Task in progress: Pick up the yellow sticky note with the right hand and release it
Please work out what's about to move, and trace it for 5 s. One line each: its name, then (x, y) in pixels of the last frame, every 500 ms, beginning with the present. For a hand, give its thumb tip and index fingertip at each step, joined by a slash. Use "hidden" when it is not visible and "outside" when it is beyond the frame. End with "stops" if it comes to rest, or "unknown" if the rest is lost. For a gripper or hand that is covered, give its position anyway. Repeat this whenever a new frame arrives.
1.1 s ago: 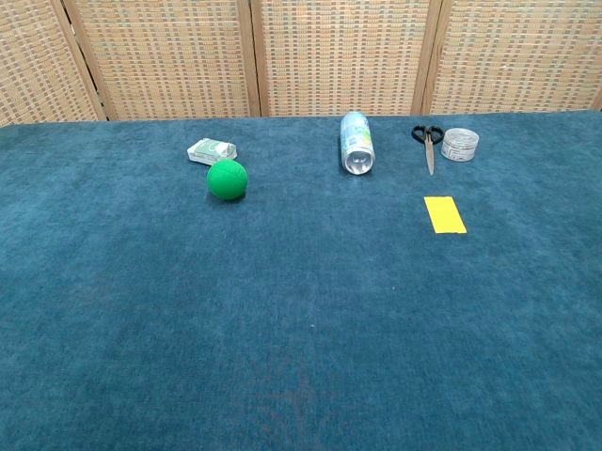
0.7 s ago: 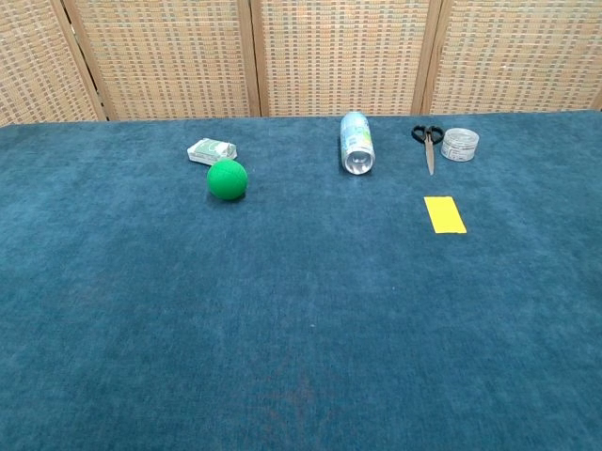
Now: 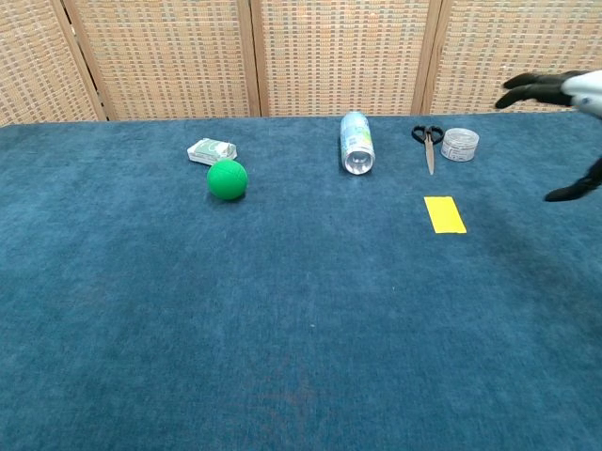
five-fingered robot hand: (546, 198)/(497, 106) (477, 217)/(436, 158) (450, 233)/(415, 183) (443, 237)/(410, 192) (442, 233)/(415, 195) (446, 225)/(421, 188) (452, 214)/(427, 175) (446, 224)/(428, 197) (446, 229)/(438, 212) (448, 229)/(444, 217) (449, 229)/(448, 219)

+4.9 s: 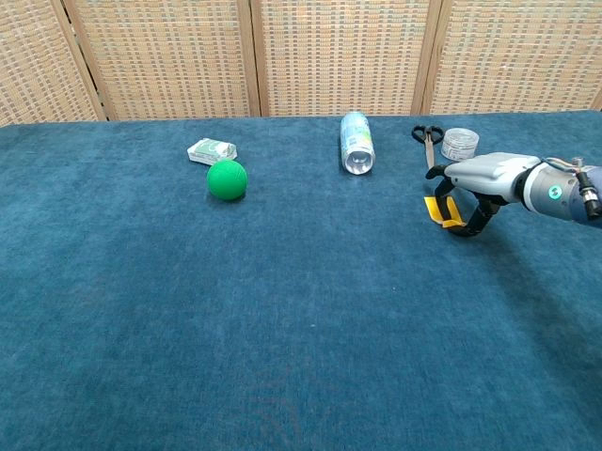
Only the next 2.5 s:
yellow sticky note: (444, 211) (443, 210) (441, 209) (457, 170) (506, 135) (525, 139)
five-fingered robot hand: (449, 229)/(447, 219) (449, 226)/(453, 222) (449, 220)/(454, 216) (472, 154)/(477, 152) (514, 118)/(514, 78) (532, 114)/(523, 17)

